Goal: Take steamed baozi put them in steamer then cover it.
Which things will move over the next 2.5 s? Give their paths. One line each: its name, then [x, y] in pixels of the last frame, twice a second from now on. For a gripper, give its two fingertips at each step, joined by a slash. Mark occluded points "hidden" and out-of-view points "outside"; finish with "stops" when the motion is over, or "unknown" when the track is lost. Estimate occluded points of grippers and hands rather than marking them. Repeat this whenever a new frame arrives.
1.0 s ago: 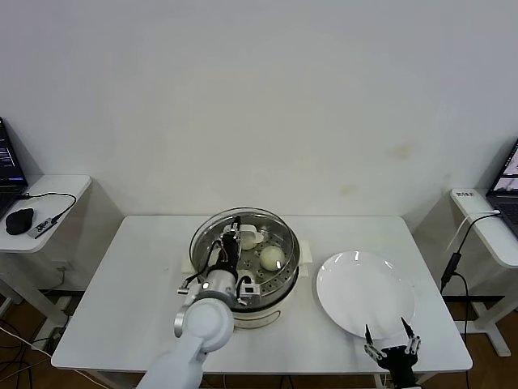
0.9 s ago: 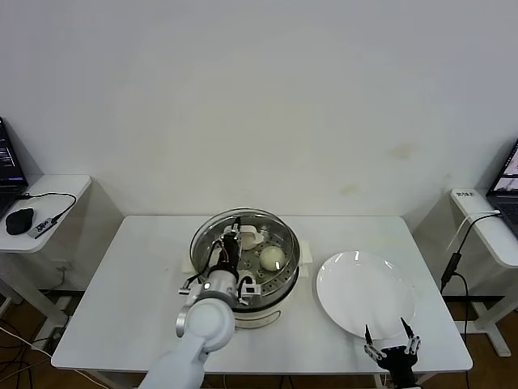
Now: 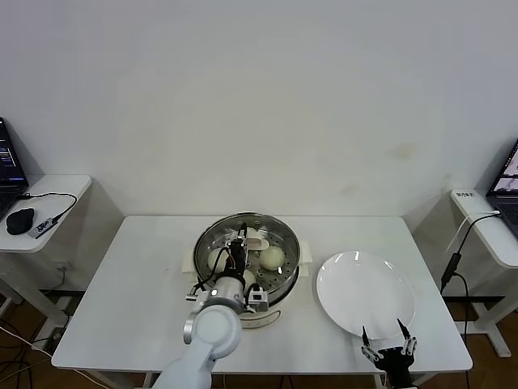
robot's left gripper: [247, 225]/[248, 228] [244, 223]/[245, 233] [238, 229]/[245, 253] [194, 255]/[224, 277] [138, 296]/[178, 299] [120, 323]/[160, 320]
robot's right gripper: [401, 323]/[368, 329] [400, 323]/[367, 329] [403, 325]/[369, 331] [398, 325]/[365, 332] [389, 322]/[356, 332] [377, 319]/[344, 330]

